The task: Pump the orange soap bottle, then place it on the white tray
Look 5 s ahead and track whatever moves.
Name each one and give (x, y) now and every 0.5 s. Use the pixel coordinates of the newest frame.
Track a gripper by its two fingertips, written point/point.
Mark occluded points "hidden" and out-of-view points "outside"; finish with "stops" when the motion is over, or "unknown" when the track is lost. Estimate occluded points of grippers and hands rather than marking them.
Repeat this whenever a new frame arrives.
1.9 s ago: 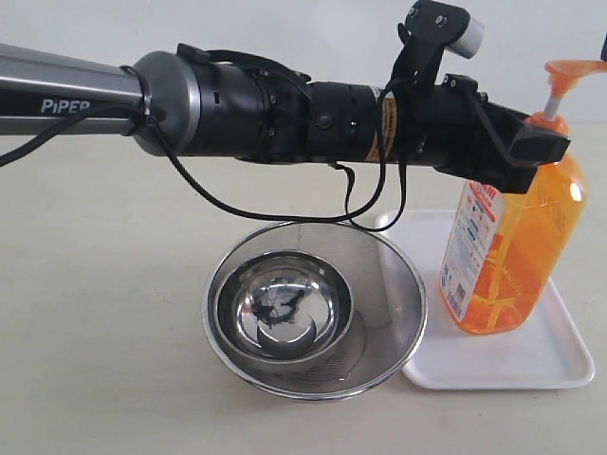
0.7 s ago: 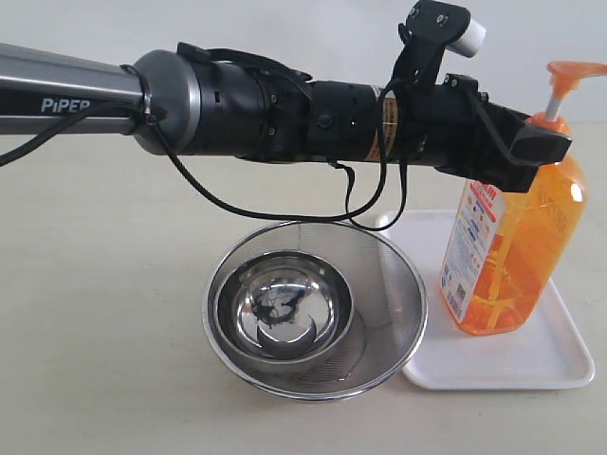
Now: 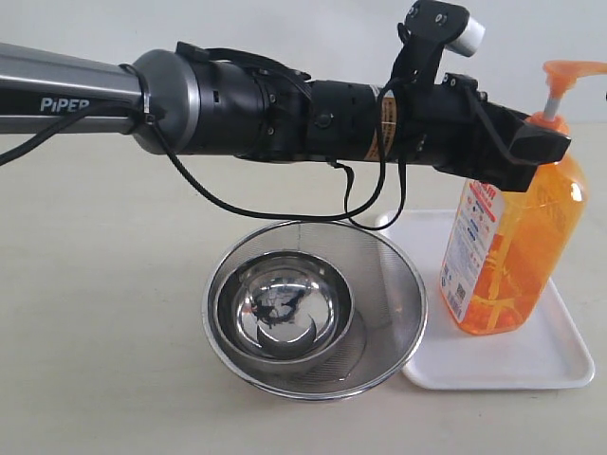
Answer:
robot's right gripper: outside outside outside outside (603, 60)/(603, 60) (605, 65)/(605, 65) outside (605, 76)/(605, 76) (599, 78)/(599, 78) (597, 79)/(597, 79) outside

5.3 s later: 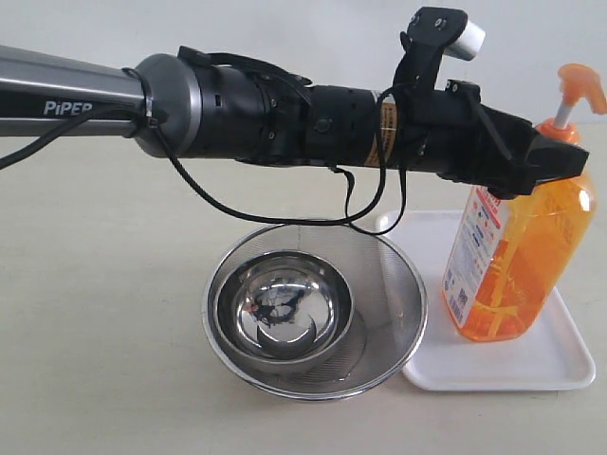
robot's left gripper: (534, 134)/(587, 162) (517, 131)/(568, 166) (424, 72)/(469, 90) (383, 133)/(388, 135) (413, 172)/(416, 173) (455, 194)/(458, 196) (459, 182)/(462, 184) (479, 171)/(482, 173) (475, 183)/(478, 185) (380, 104)/(383, 106) (202, 26)/(206, 29)
robot's right gripper: outside outside outside outside outside (602, 206)/(602, 206) (585, 221)/(585, 221) (586, 221)/(586, 221) (583, 221)/(583, 221) outside outside

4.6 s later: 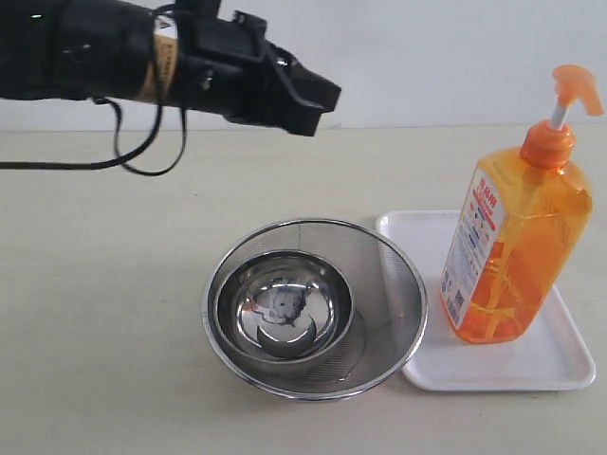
robot's left gripper: (331, 90)/(335, 92) (194, 11)/(199, 14) (190, 3)/(194, 6) stops

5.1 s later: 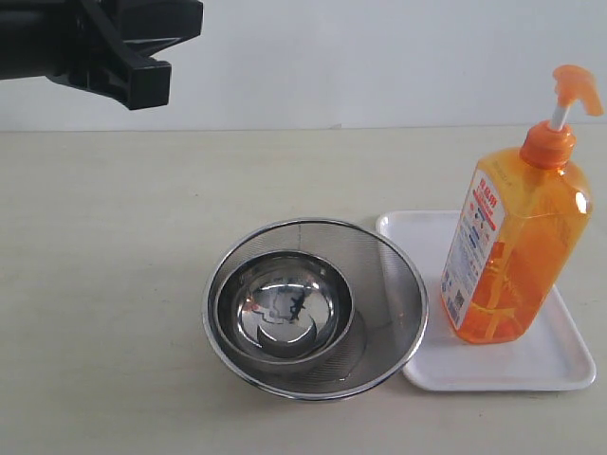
robot's left gripper: (189, 3)/(194, 6) (189, 3)/(194, 6) outside outside outside outside outside outside outside stops

